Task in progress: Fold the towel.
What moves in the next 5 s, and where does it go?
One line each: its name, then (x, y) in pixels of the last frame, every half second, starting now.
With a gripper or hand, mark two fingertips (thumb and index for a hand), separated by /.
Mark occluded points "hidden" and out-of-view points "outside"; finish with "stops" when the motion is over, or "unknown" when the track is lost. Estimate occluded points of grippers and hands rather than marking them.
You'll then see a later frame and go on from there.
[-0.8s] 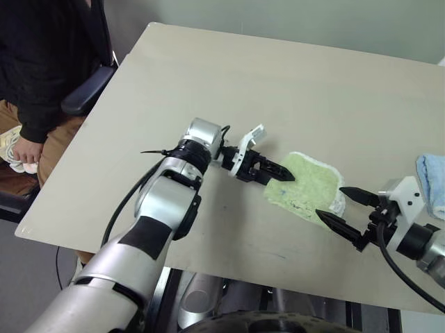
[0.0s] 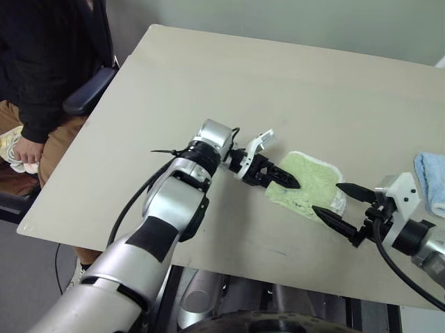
green towel: (306, 188) (309, 189) (311, 189) (284, 164) (239, 122) (198, 85) (136, 60) (115, 93) (113, 106) (111, 108) (115, 106)
left gripper: (300, 187)/(294, 193) (298, 188)/(294, 192) (296, 189)/(293, 192) (269, 161)/(267, 164) (224, 114)/(223, 117) (186, 73)/(185, 76) (129, 46)/(129, 51) (117, 93)/(117, 96) (123, 111)/(121, 114) (129, 109)/(123, 122) (140, 120)/(127, 115)
right gripper: (311, 206)/(336, 185) (311, 203)/(336, 182) (311, 201)/(336, 180) (309, 195)/(332, 174) (304, 186)/(327, 165) (300, 179)/(322, 157) (300, 180)/(321, 159) (304, 185)/(325, 165) (306, 186)/(327, 164) (307, 182)/(328, 161) (305, 182)/(325, 160)
human hand: (15, 151)/(17, 160) (15, 151)/(17, 160) (15, 151)/(17, 160) (12, 152)/(14, 162) (8, 155)/(10, 165) (3, 158)/(6, 169) outside (0, 162)/(1, 171) stops

